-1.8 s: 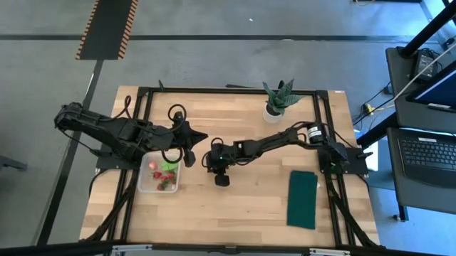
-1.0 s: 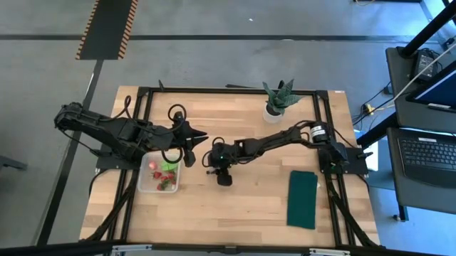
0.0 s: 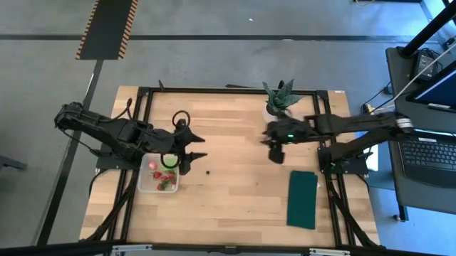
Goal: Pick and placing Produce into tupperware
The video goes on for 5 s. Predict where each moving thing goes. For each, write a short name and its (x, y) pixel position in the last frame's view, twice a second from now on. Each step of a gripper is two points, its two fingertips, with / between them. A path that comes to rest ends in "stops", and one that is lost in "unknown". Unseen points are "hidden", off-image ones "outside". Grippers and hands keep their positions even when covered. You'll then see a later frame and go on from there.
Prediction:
robot's left gripper: (205, 140)/(207, 153) (204, 156)/(205, 167) (210, 169)/(209, 179) (209, 170)/(208, 178) (207, 170)/(207, 177) (207, 172)/(207, 176) (207, 173)/(207, 175) (194, 167)/(195, 169) (165, 165)/(167, 167) (167, 170)/(169, 173) (172, 168)/(176, 175)
robot's right gripper: (260, 143)/(262, 134) (279, 138)/(281, 131) stops

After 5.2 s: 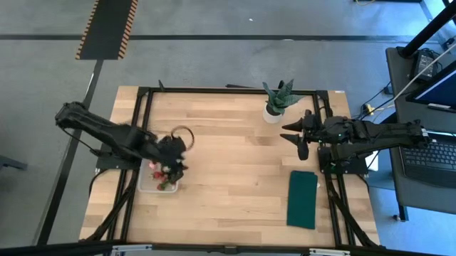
robot's left gripper: (183, 161)/(186, 169) (178, 121)/(178, 132) (175, 111)/(178, 120) (170, 117)/(173, 125) (176, 122)/(178, 129) stops
robot's right gripper: (280, 135)/(282, 128) (300, 116)/(302, 108) (297, 109)/(302, 102) (307, 114)/(311, 108) (308, 114)/(311, 107) (307, 114)/(311, 108) (306, 115)/(310, 109) (305, 117)/(308, 111) (298, 117)/(302, 112) (291, 121)/(294, 115) (291, 121)/(294, 115)

